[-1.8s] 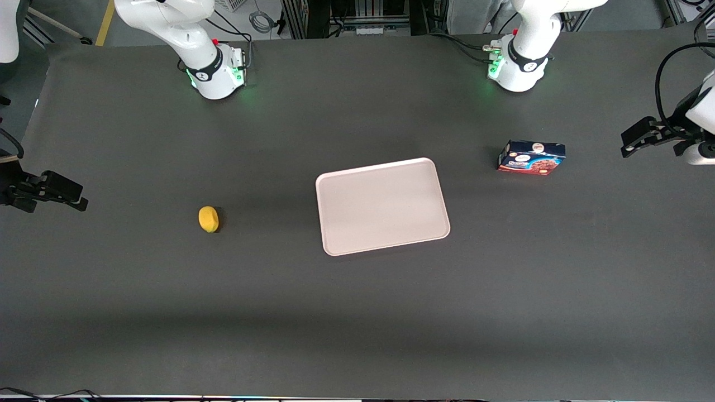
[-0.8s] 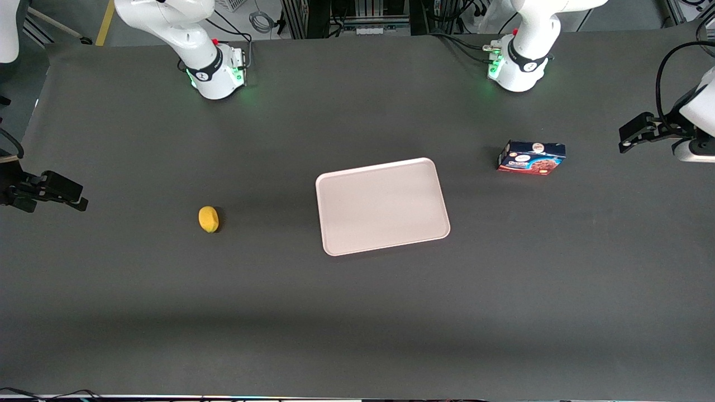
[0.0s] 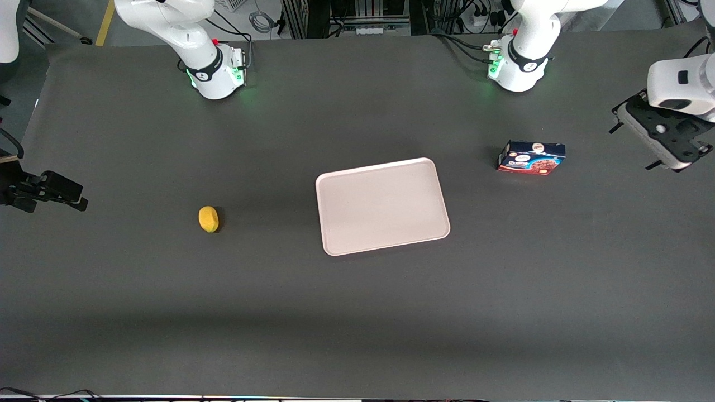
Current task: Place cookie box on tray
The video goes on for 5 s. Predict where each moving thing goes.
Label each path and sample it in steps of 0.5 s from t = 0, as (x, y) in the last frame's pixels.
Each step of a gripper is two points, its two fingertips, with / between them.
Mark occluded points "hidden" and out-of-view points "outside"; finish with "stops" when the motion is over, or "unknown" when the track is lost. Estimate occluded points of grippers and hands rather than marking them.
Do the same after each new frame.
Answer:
right gripper: (611, 132)/(647, 169) (595, 146)/(613, 171) (576, 151)/(583, 170) (555, 145)/(563, 164) (543, 143)/(550, 164) (538, 143)/(544, 164) (533, 144)/(538, 165) (530, 145)/(533, 167) stops

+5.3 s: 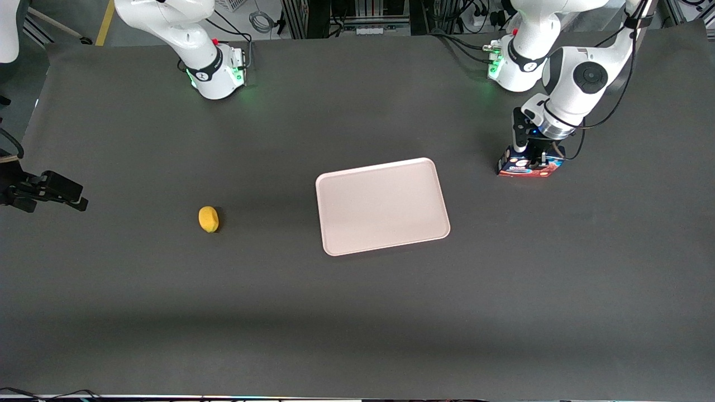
blue and red cookie box: (531, 161) (533, 162) (536, 162) (517, 165) (475, 169) (443, 180) (430, 191) stops
right gripper: (532, 152)/(534, 168) (533, 152)/(535, 168) (540, 152)/(545, 166) (522, 156)/(533, 168) (474, 155)/(489, 162) (436, 173)/(455, 176) (422, 187)/(441, 186) (421, 189)/(440, 185) (422, 192)/(441, 188) (424, 195)/(443, 190) (422, 196)/(446, 191)

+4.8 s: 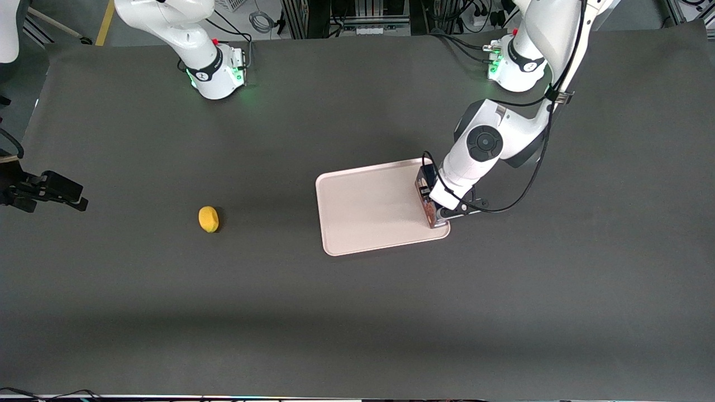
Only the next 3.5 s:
right gripper: (425, 195)/(444, 191) (419, 197)/(449, 191) (419, 200)/(449, 193) (451, 205)/(457, 191) (551, 203)/(549, 188) (606, 178)/(606, 159) (621, 149)/(623, 127) (621, 144)/(622, 123)

